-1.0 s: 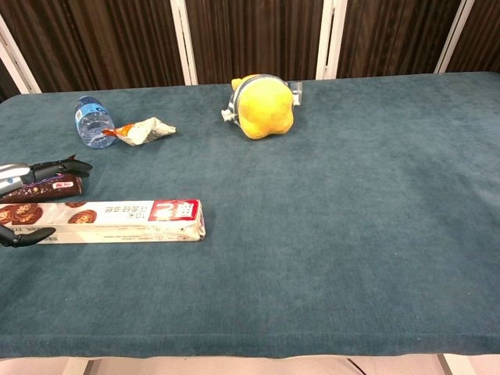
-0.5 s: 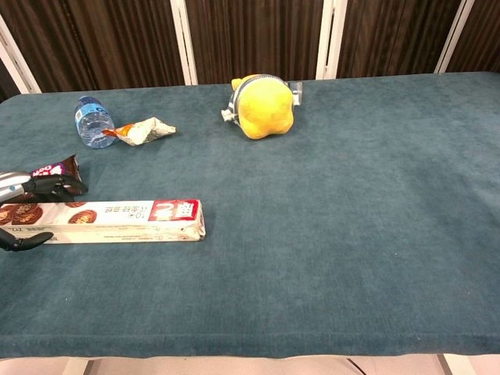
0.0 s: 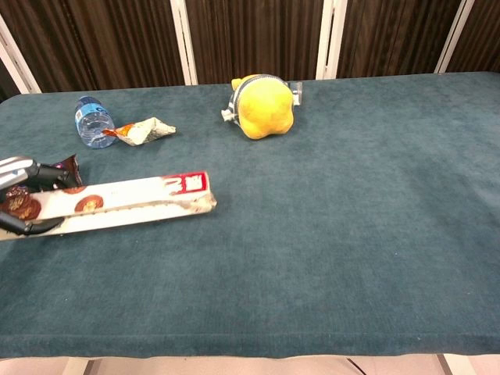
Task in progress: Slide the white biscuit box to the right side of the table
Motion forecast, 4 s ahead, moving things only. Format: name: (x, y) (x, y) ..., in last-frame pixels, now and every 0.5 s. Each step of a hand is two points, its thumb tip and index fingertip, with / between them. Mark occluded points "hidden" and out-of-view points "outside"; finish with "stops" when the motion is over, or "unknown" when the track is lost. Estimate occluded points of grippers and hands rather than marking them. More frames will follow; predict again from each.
long white biscuit box: (97, 206) (152, 189) (163, 179) (164, 176) (167, 178) (221, 165) (385, 170) (411, 189) (411, 189)
left robot hand: (63, 220)/(79, 187) (117, 199)/(133, 168) (128, 188)/(144, 157) (129, 185)/(145, 154) (130, 188)/(148, 155) (94, 177)/(116, 88) outside outside outside
right robot hand: outside (436, 148)/(398, 67) (277, 171)/(242, 104) (241, 188)/(217, 142) (232, 184)/(224, 152) (280, 167)/(270, 137) (436, 179)/(427, 148) (461, 143)/(488, 131) outside

